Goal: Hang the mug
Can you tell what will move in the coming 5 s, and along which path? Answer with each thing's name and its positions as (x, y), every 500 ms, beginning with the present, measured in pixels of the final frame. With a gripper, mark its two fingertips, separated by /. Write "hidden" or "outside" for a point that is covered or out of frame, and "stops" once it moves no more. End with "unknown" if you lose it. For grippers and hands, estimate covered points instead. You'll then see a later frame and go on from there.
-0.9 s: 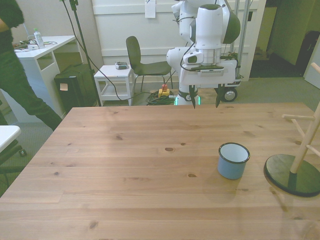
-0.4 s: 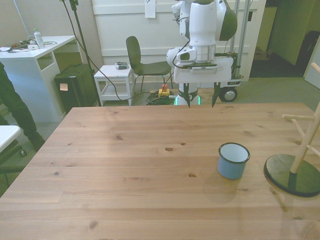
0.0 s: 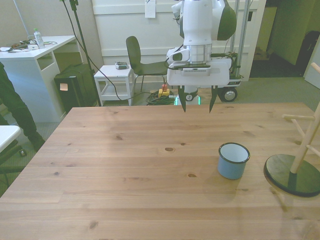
blue enamel mug: (233, 160) (233, 160) (233, 160) (233, 160) (233, 160) (233, 160) (233, 160) (233, 160) (230, 157) (229, 146) (232, 123)
robot gripper: (185, 113)/(210, 113) (183, 121)/(210, 122) (198, 132)/(226, 135) (199, 140)/(226, 144) (203, 151)/(231, 157) (206, 156)/(232, 161) (210, 157)/(227, 160) (214, 158)/(222, 158) (215, 157)/(219, 158) (214, 147)/(217, 147) (214, 124)/(218, 124)

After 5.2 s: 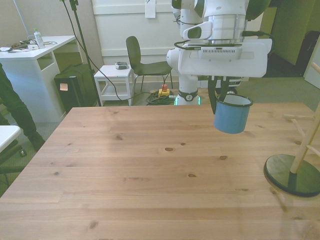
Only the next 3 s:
blue enamel mug: (233, 113) (242, 101) (251, 106) (270, 112) (289, 117) (296, 123) (292, 133)
robot gripper: (214, 115)/(218, 115) (222, 102)/(227, 103) (230, 107)/(236, 108) (249, 112)/(255, 113) (268, 117)/(274, 118) (276, 123)/(281, 123) (267, 122)/(280, 124)

